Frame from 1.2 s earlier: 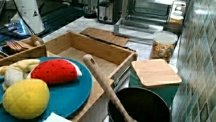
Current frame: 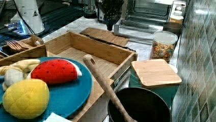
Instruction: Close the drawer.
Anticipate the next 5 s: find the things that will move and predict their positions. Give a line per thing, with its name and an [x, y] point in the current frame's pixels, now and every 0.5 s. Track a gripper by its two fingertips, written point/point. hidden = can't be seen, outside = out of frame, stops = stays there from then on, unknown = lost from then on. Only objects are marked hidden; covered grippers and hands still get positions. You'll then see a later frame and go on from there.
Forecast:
wooden drawer with black handle: [89, 57] [89, 57] [89, 57] [89, 57] [89, 58] [86, 60] [76, 66] [56, 81] [53, 83] [52, 84] [52, 84]
black robot gripper: [109, 30]/[111, 30] [111, 34]/[113, 35] [113, 38]/[115, 39] [111, 41]/[114, 42] [107, 44]/[110, 44] [105, 45]/[107, 46] [97, 52]/[100, 53] [80, 63]/[83, 64] [78, 64]/[81, 65] stops

